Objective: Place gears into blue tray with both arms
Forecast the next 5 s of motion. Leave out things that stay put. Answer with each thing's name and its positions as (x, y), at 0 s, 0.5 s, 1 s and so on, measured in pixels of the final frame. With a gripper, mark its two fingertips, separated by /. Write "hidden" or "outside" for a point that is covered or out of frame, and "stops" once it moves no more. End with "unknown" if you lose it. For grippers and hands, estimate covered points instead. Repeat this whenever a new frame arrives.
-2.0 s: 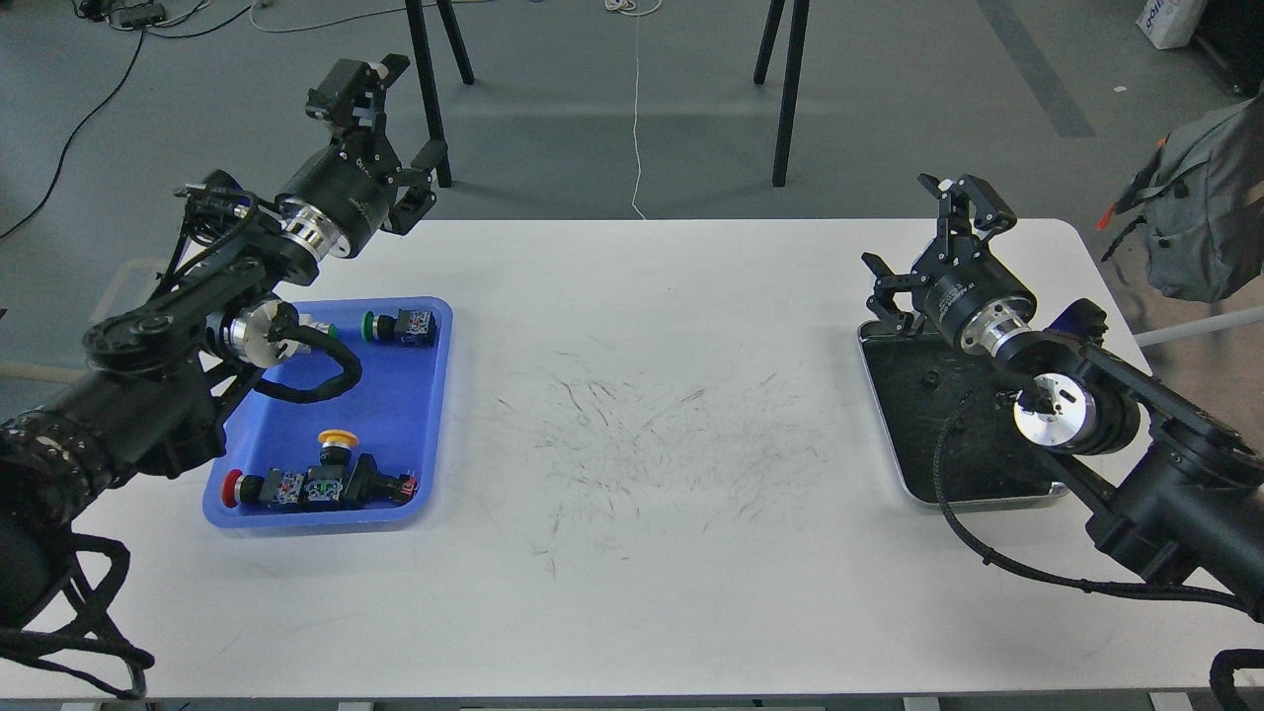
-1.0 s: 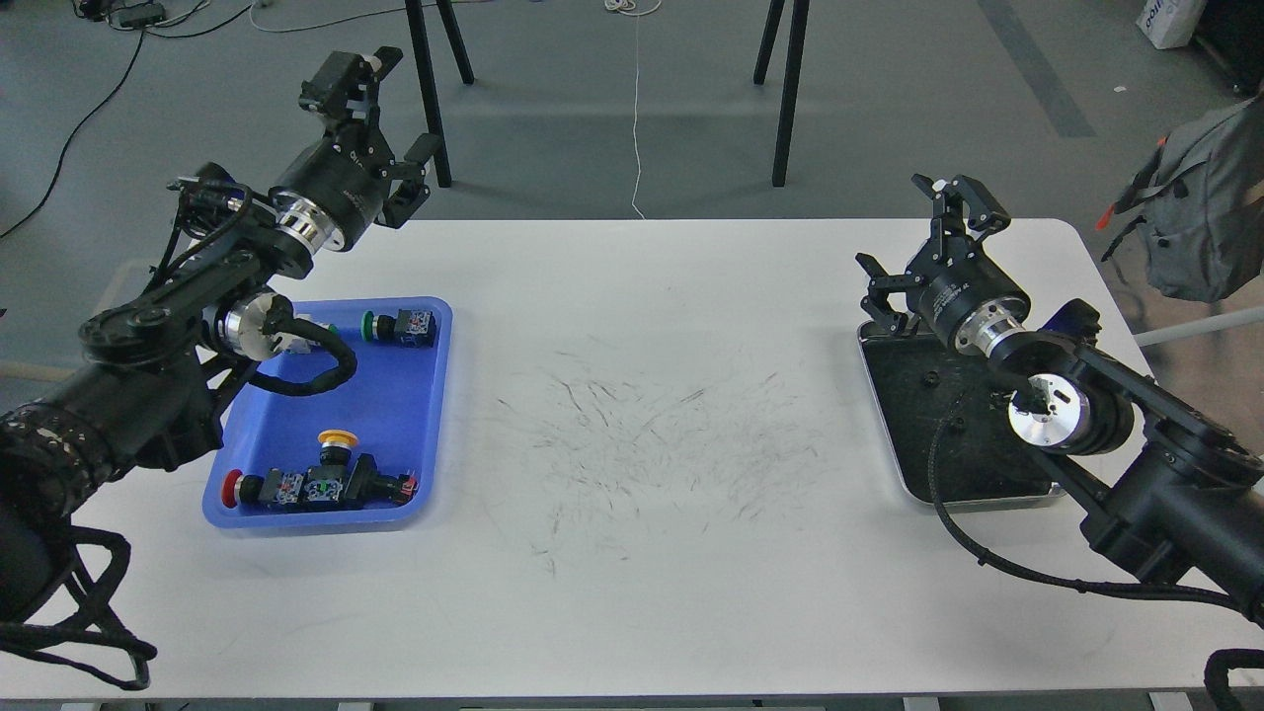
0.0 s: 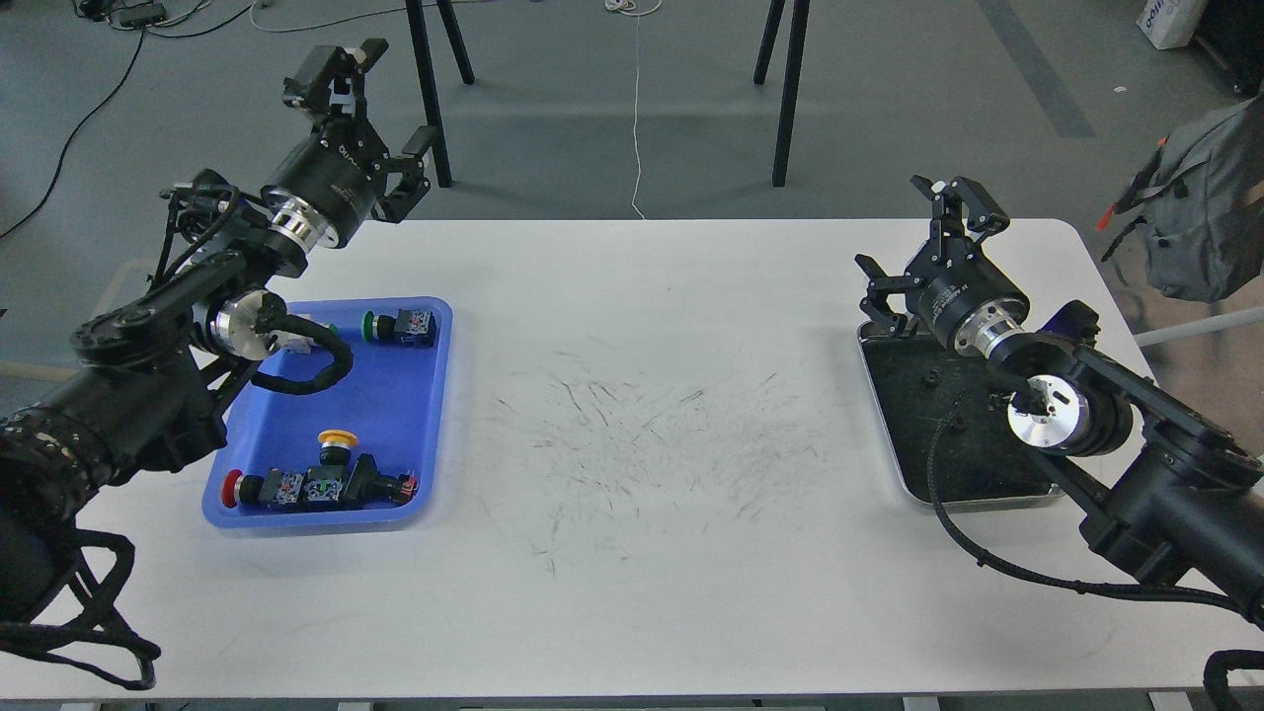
robot's left gripper: (379, 47)/(427, 126) (388, 61)/(430, 140) (384, 72)/(422, 149) (399, 79)/(431, 157) (411, 81)/(438, 158) (422, 103)/(450, 179) (420, 101)/(449, 176) stops
robot's right gripper: (914, 181)/(862, 252) (913, 185)/(861, 256) (918, 187)/(868, 258) (981, 220)/(958, 300) (1033, 264)/(1059, 332) (1011, 275)/(1067, 320) (951, 318)/(1022, 329) (908, 355)/(976, 354) (907, 367)/(972, 363) (913, 374)/(971, 370) (906, 380)/(956, 375)

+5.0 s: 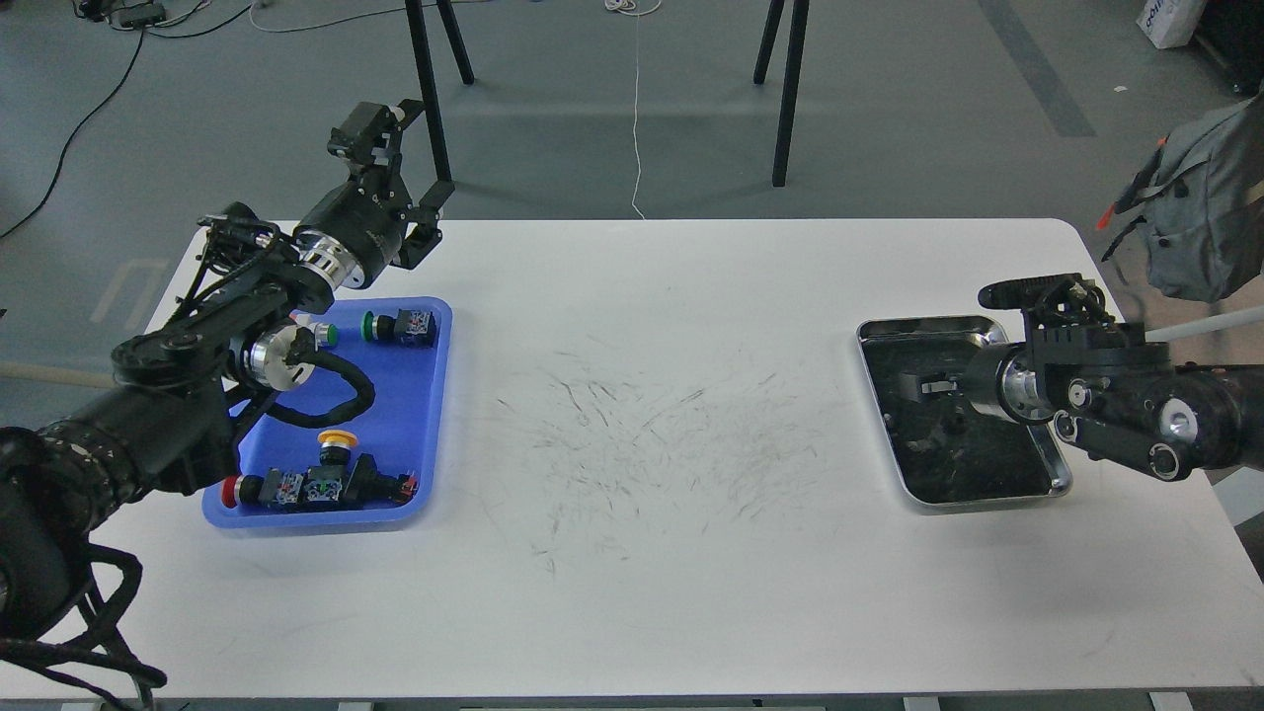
small black gear: (930, 377) (930, 377) (929, 378) (918, 373) (853, 337) (701, 310) (556, 397) (559, 453) (582, 462) stops
robot's left gripper: (413, 108)/(441, 182) (412, 109)/(440, 183) (411, 112)/(439, 185) (411, 112)/(439, 186) (408, 111)/(436, 184) (402, 111)/(430, 184) (396, 106)/(424, 180) (385, 105)/(414, 179) (378, 106)/(407, 180) stops
robot's right gripper: (906, 380)/(954, 375) (918, 380)/(960, 374) (920, 390)/(944, 386) (922, 385)/(930, 384) (876, 346)/(878, 345) (707, 287)/(708, 287) (557, 397)/(558, 396) (561, 459)/(562, 458) (583, 470)/(586, 468) (582, 478)/(602, 459) (567, 459)/(597, 434)

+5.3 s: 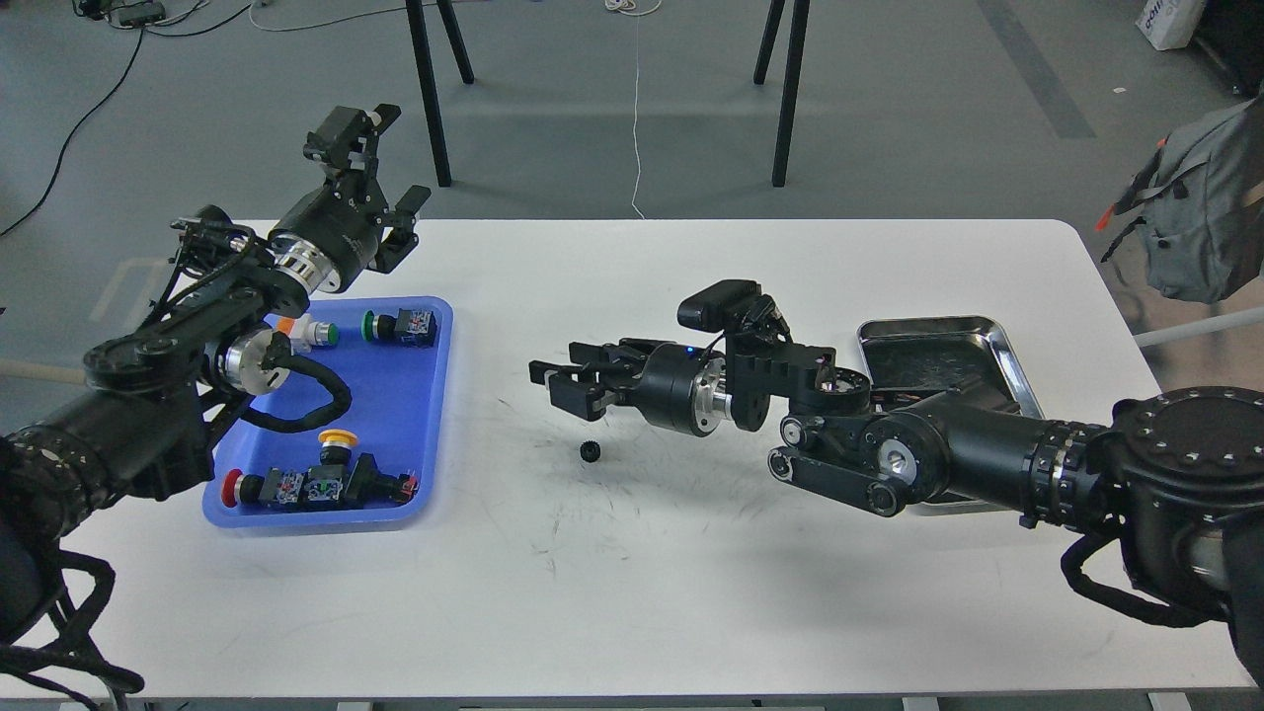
robot's left gripper: (386, 112)/(415, 186) (401, 112)/(427, 185) (476, 126)/(493, 201) (577, 198)/(569, 263) (603, 378)/(561, 380) (561, 355)/(520, 357) (602, 451)/(562, 405) (626, 471)/(591, 410) (617, 476)/(586, 419) (612, 468)/(587, 426) (614, 463)/(593, 428)
robot's right gripper: (536, 393)/(574, 370) (625, 182)/(672, 205) (842, 74)/(865, 135) (977, 68)/(975, 142) (1042, 121)/(1018, 195) (1031, 134)/(1008, 206) (1048, 148)/(1018, 220) (1067, 159)/(1025, 229) (1057, 173)/(1017, 242) (1048, 174)/(1008, 243) (1045, 175)/(1007, 244)

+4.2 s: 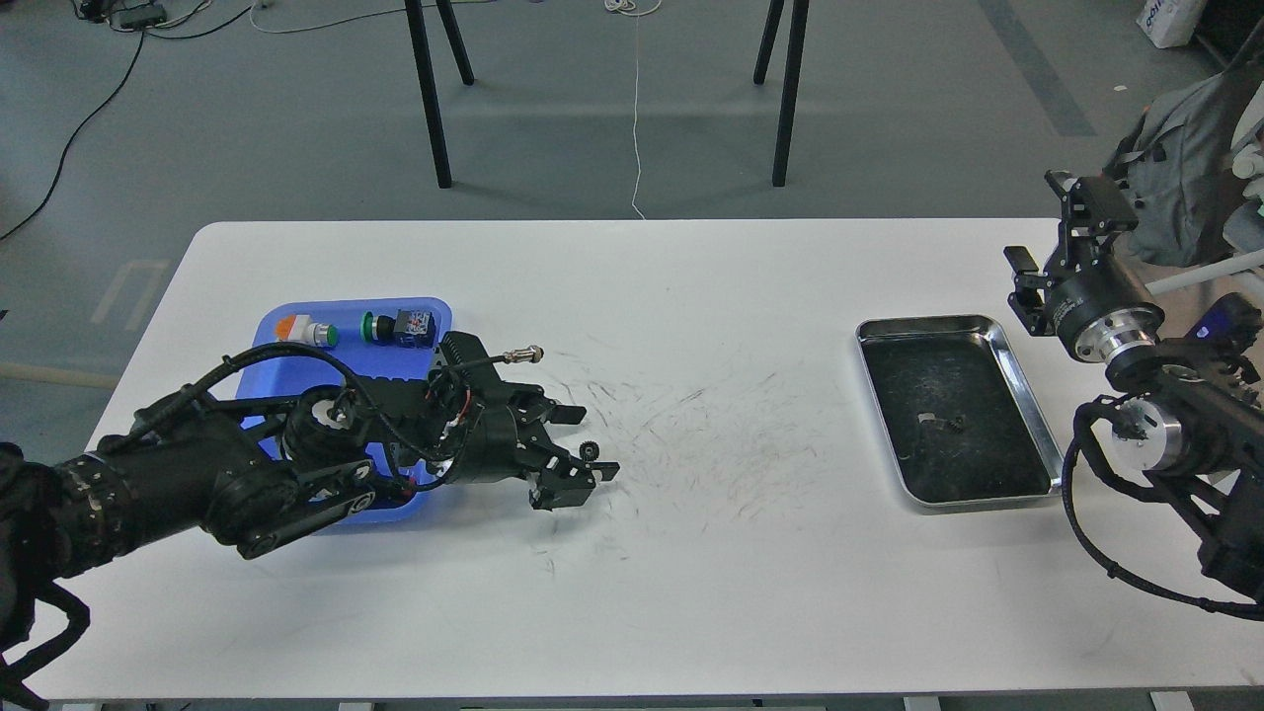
small black gear: (589, 450) (589, 450) (589, 450) (589, 450) (580, 431) (545, 392) (417, 345) (339, 359) (327, 367) (323, 372) (322, 377)
robot's left gripper: (614, 470)/(587, 422) (606, 463)/(583, 425) (611, 459)/(592, 429) (604, 454)/(593, 435) (596, 453)/(590, 443) (572, 380)/(567, 373) (417, 325)/(410, 319) (351, 364)/(343, 360) (335, 365)/(325, 360) (337, 368)/(313, 357) (334, 346)/(299, 337)
robot's right gripper: (1050, 174)/(1010, 243) (1046, 175)/(1008, 244) (1045, 176)/(1007, 245) (1043, 180)/(1006, 248) (1040, 184)/(1004, 252) (1029, 185)/(996, 254) (1020, 173)/(988, 242) (1003, 172)/(973, 241) stops

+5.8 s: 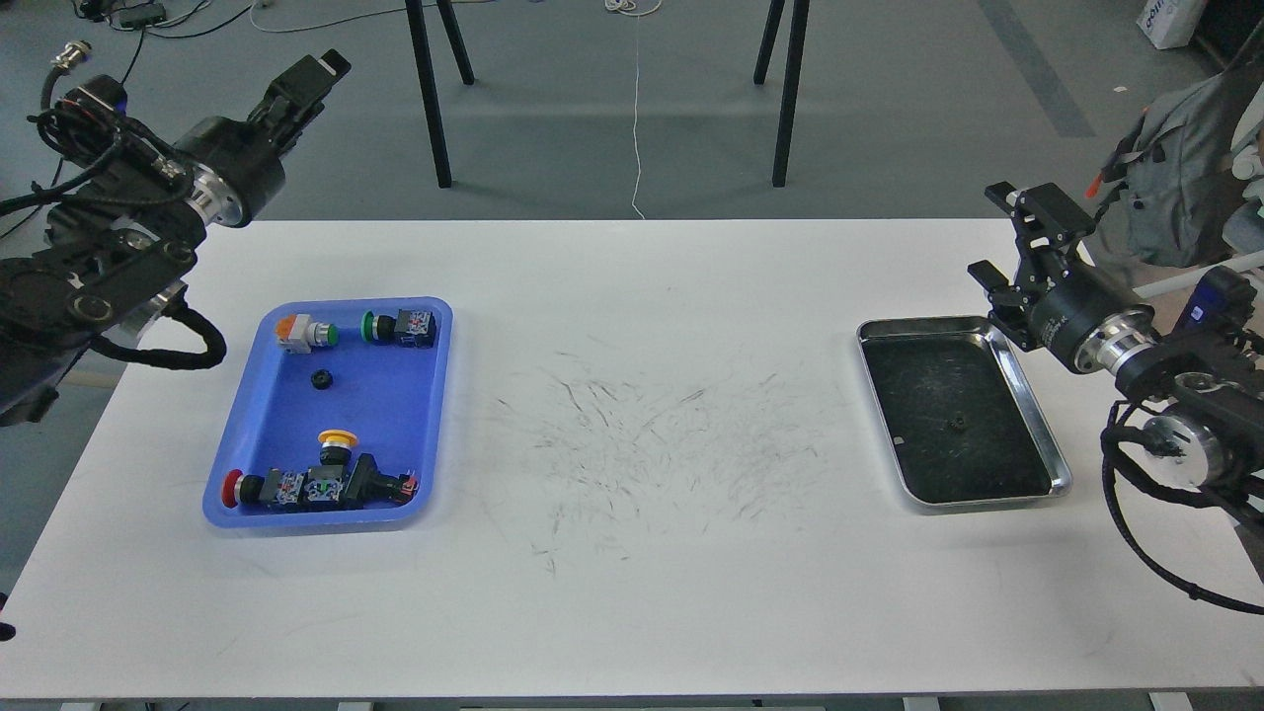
small black gear: (956, 421) (956, 421) (956, 421) (956, 421) (956, 421) (956, 421) (956, 421) (956, 421) (956, 421) (951, 415) (836, 349)
robot's left gripper: (331, 64)/(304, 101) (448, 32)/(439, 98) (474, 29)/(494, 111) (473, 45)/(499, 128) (465, 36)/(493, 118) (451, 28)/(482, 111) (447, 31)/(479, 113) (448, 37)/(479, 119) stops
robot's right gripper: (986, 188)/(967, 259) (974, 290)/(998, 347) (962, 335)/(1013, 362) (1003, 375)/(1070, 381) (993, 416)/(1060, 396) (946, 425)/(1004, 397) (941, 434)/(987, 410) (938, 431)/(973, 412) (950, 436)/(965, 428) (952, 426)/(953, 426) (894, 349)/(895, 349)

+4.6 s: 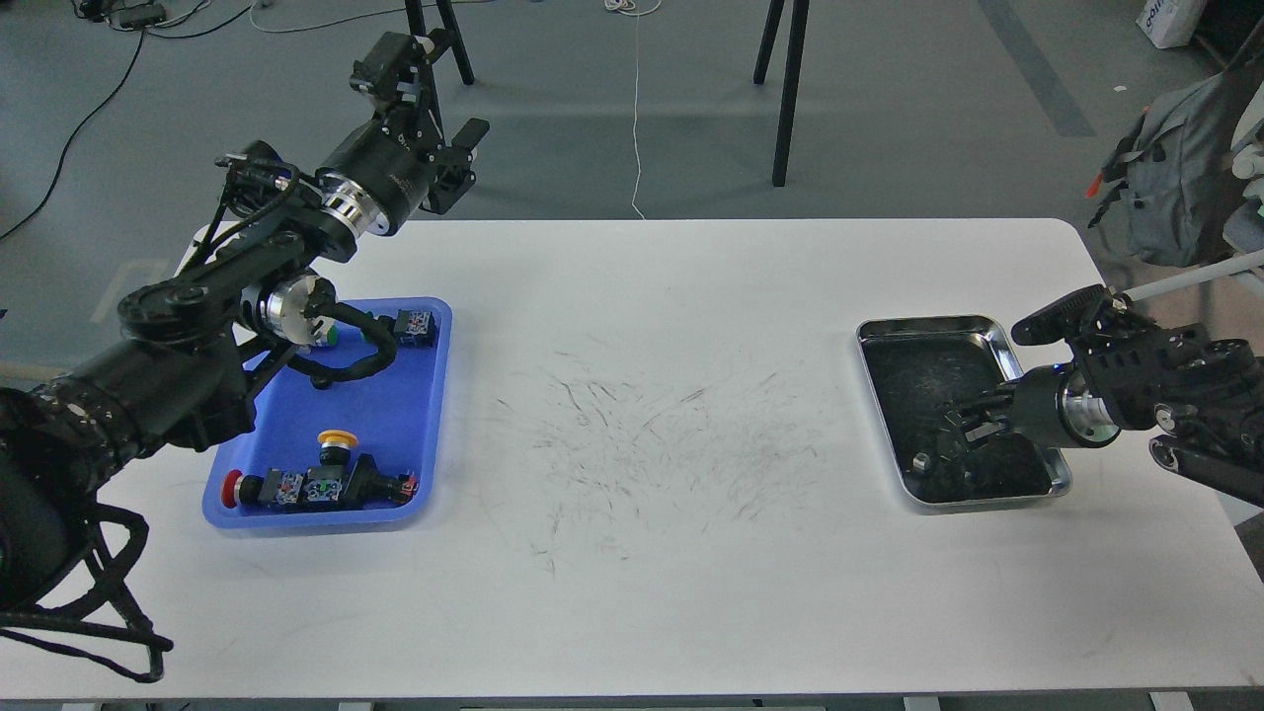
small black gear: (950, 413) (802, 330) (664, 314) (583, 426) (567, 471) (569, 474) (565, 481) stops
robot's left gripper: (444, 39)/(475, 120) (430, 35)/(462, 117) (387, 24)/(422, 107) (384, 30)/(419, 112) (370, 26)/(406, 108) (365, 27)/(401, 109) (363, 29)/(399, 111) (364, 37)/(401, 119) (367, 47)/(399, 125) (441, 92)/(446, 166) (554, 282)/(520, 311)
robot's right gripper: (950, 418)/(951, 417) (857, 324)/(858, 323) (671, 318)/(671, 317) (592, 431)/(593, 430) (574, 481)/(575, 480) (567, 498)/(583, 475) (558, 492)/(588, 453) (622, 270)/(666, 255) (807, 80)/(844, 105) (916, 33)/(940, 79) (940, 57)/(962, 104)

